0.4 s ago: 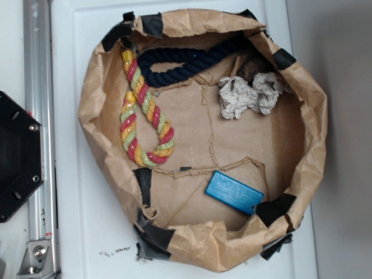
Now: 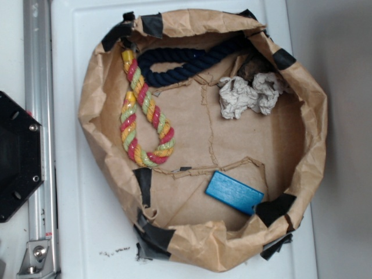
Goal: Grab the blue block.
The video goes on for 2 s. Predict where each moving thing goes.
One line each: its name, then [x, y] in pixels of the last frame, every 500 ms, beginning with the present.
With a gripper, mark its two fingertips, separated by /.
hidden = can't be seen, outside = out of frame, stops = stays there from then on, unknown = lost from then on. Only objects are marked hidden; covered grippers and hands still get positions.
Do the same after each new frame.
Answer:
robot's right gripper: outside [148, 98]/[155, 177] [241, 124]/[240, 183] [224, 182]/[210, 236] [247, 189]/[231, 237]

